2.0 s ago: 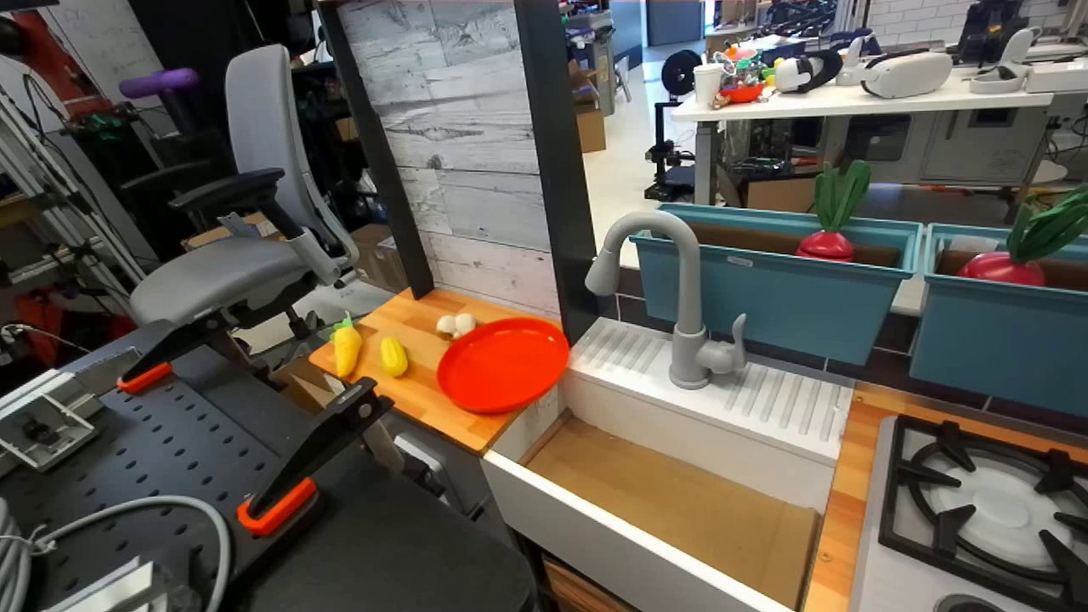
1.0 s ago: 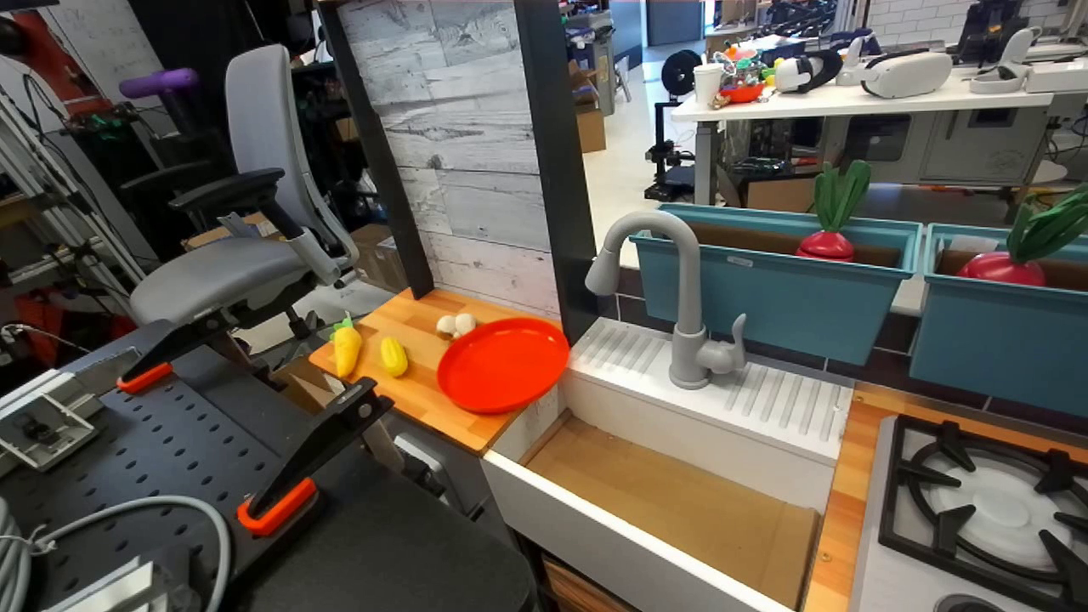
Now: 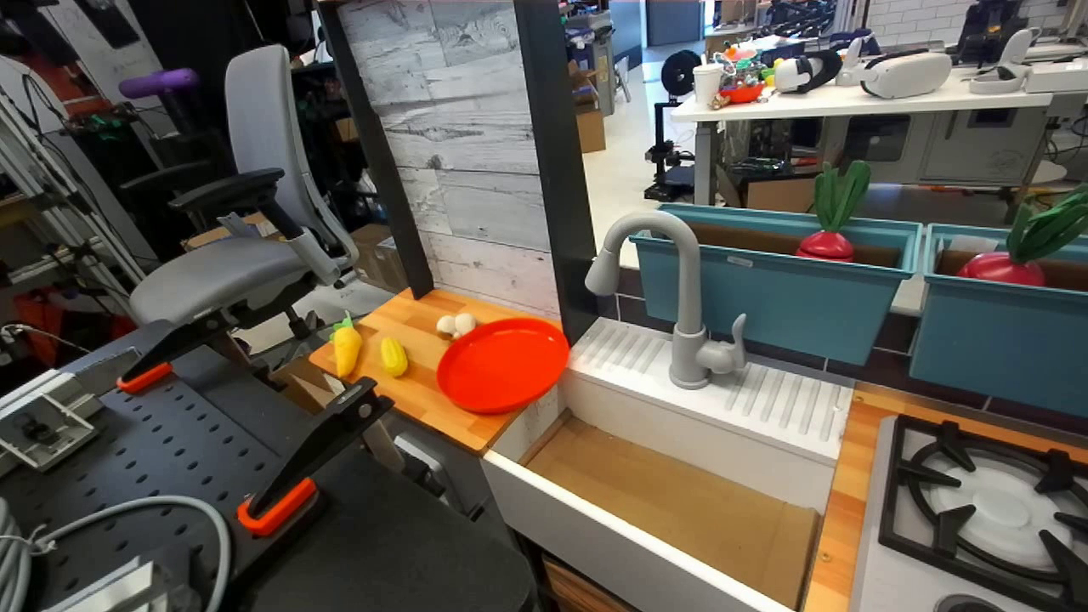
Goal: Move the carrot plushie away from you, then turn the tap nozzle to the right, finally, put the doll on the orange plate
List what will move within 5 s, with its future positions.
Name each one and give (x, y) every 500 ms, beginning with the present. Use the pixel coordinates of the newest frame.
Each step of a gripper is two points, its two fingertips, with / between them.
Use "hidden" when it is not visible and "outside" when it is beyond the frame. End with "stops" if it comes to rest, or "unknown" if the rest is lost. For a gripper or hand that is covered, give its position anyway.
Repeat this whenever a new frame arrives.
gripper: (131, 39)/(76, 58) (135, 51)/(80, 69) (135, 50)/(80, 69) (135, 50)/(80, 69) (135, 51)/(80, 69) (179, 81)/(123, 95) (256, 158)/(204, 171) (304, 223)/(256, 227) (321, 275)/(274, 279) (340, 302)/(292, 310) (355, 316)/(306, 327)

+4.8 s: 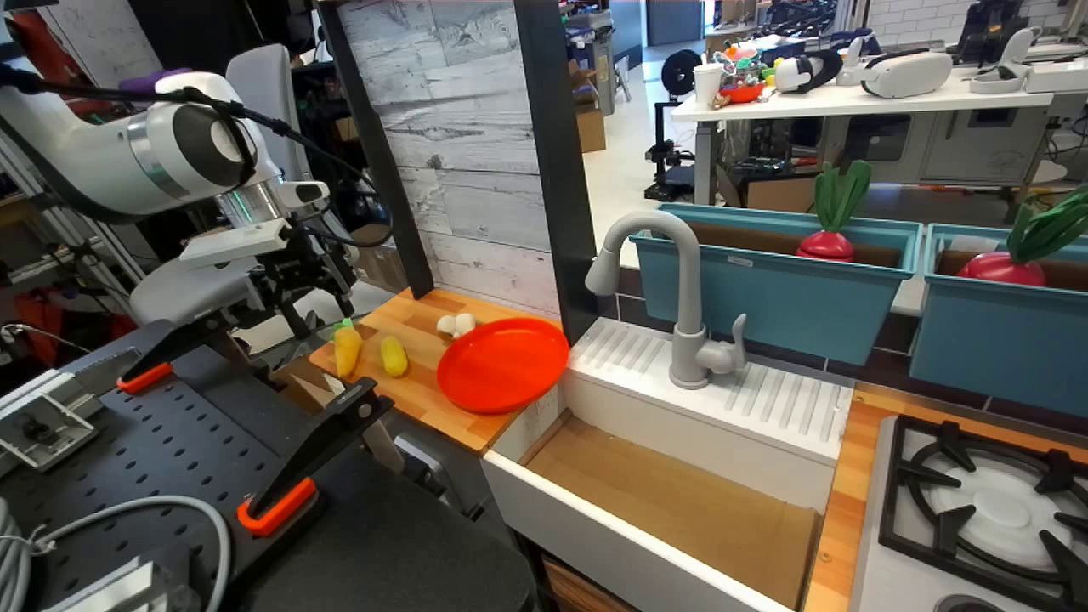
carrot plushie: (347, 345) (347, 345) (347, 345) (348, 344) (345, 334) (357, 310) (375, 296) (388, 296) (395, 296) (398, 301) (401, 308)
gripper: (349, 313)/(301, 323) (360, 321)/(314, 332) (356, 330)/(337, 336) (353, 333)/(350, 334) (348, 323)/(344, 324) (363, 301)/(360, 300) (382, 287)/(380, 286) (399, 291)/(397, 289) (405, 292)/(403, 290) (406, 296)/(404, 294) (407, 301)/(404, 297)

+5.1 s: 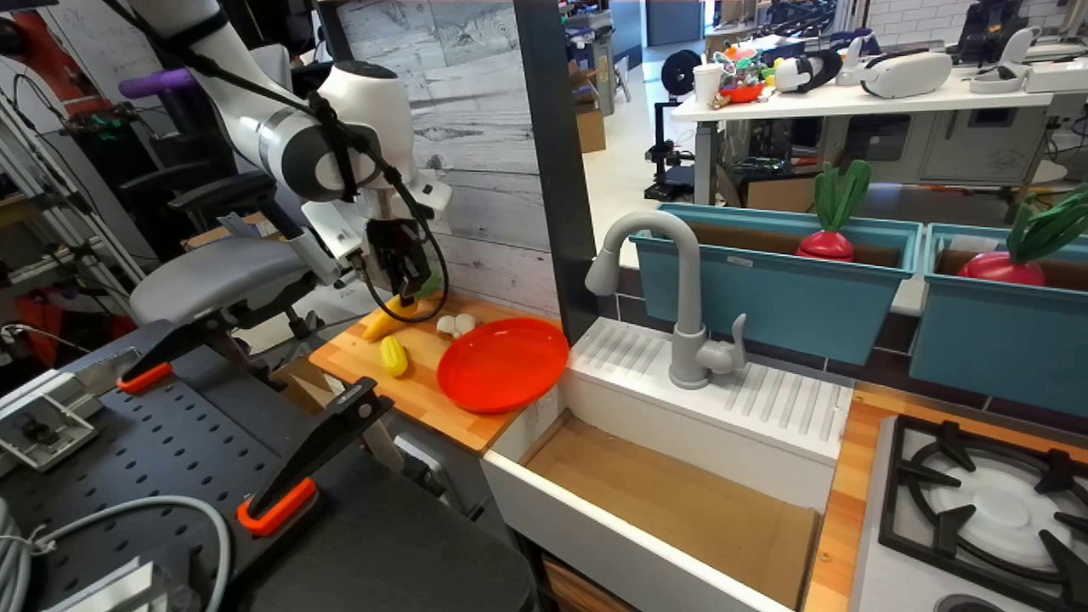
gripper: (408, 304)/(400, 295) (410, 307)/(390, 284) (398, 309)/(373, 282) (385, 312)/(355, 283) (375, 307)/(338, 278) (384, 310)/(346, 273) (433, 318)/(409, 260) (458, 305)/(438, 245) (494, 279)/(476, 222) (502, 277)/(485, 220) (504, 276)/(488, 218)

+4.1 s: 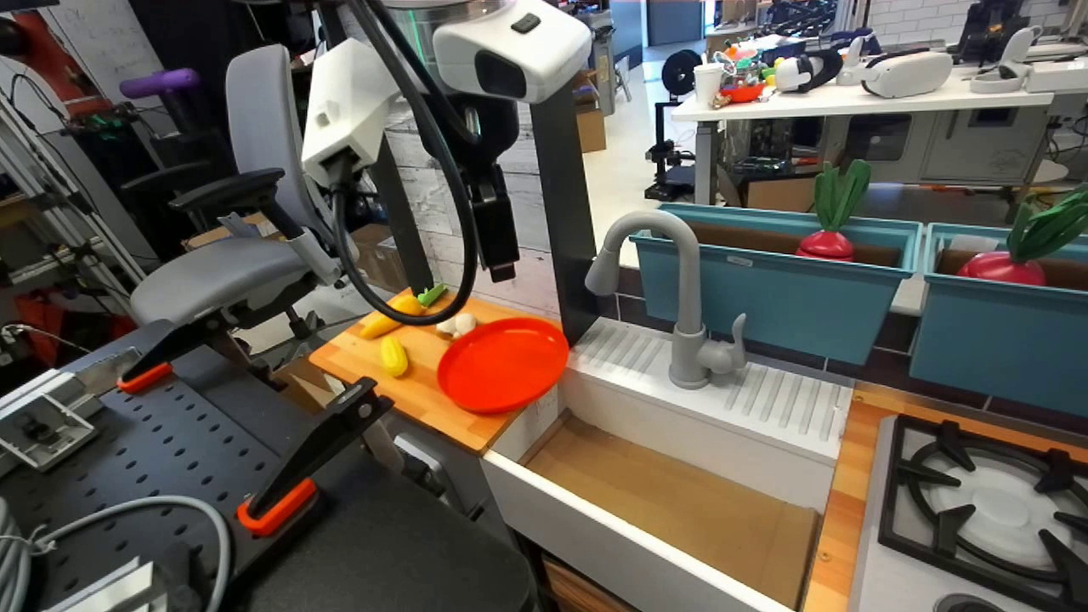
gripper: (501, 276)/(484, 219) (502, 277)/(485, 220) (508, 276)/(493, 216) (537, 276)/(532, 211) (578, 277)/(583, 212) (586, 259)/(596, 199) (604, 271)/(618, 213) (609, 272)/(616, 242) (608, 270)/(612, 251) (613, 272)/(613, 253) (624, 269)/(616, 252)

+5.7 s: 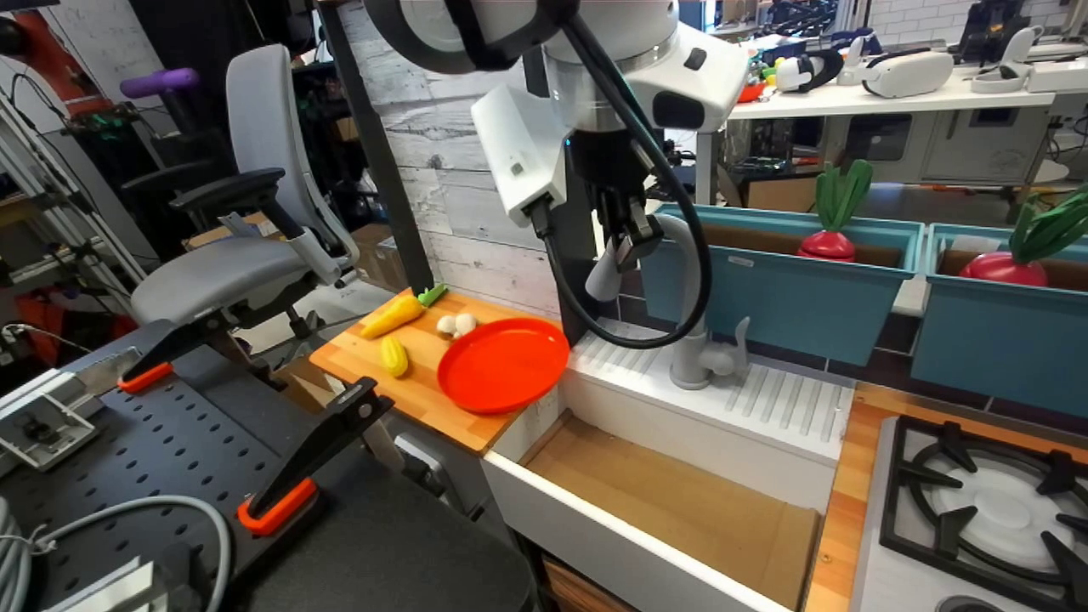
gripper: (625, 271)/(614, 253) (627, 279)/(615, 253) (644, 303)/(618, 241) (639, 294)/(625, 226) (630, 256)/(636, 181) (596, 239)/(614, 165) (572, 253)/(593, 184) (579, 256)/(600, 190) (598, 253)/(615, 188) (594, 268)/(607, 211) (605, 268)/(610, 244)

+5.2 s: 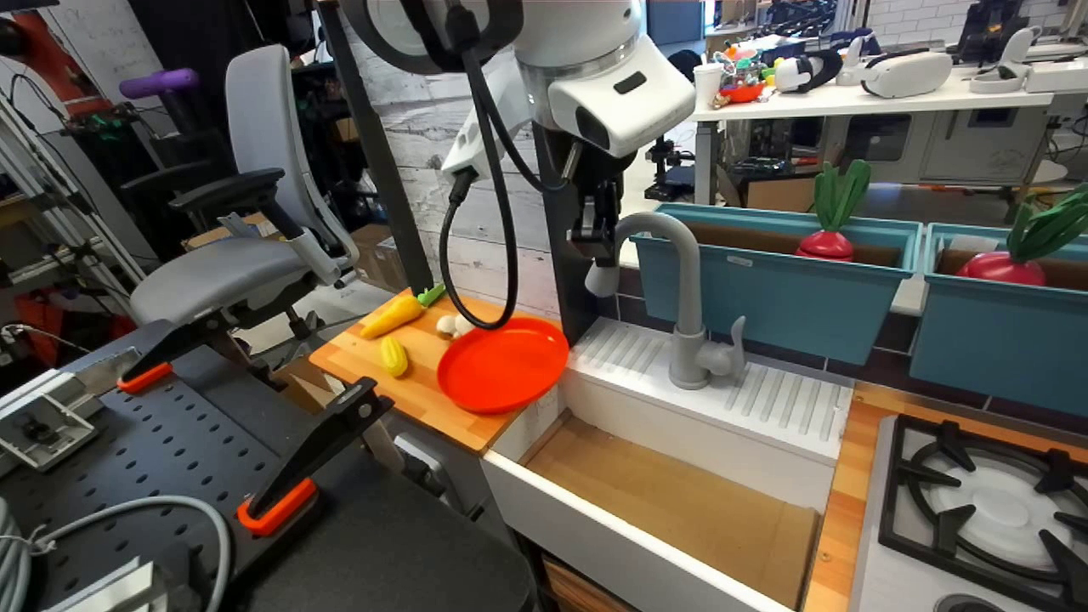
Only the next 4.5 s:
gripper: (605, 266)/(609, 246) (605, 269)/(608, 249) (614, 270)/(610, 250) (617, 270)/(609, 251) (618, 274)/(609, 255) (617, 284)/(608, 264) (618, 284)/(609, 263) (618, 285)/(609, 263) (630, 321)/(608, 262) (632, 327)/(606, 258)

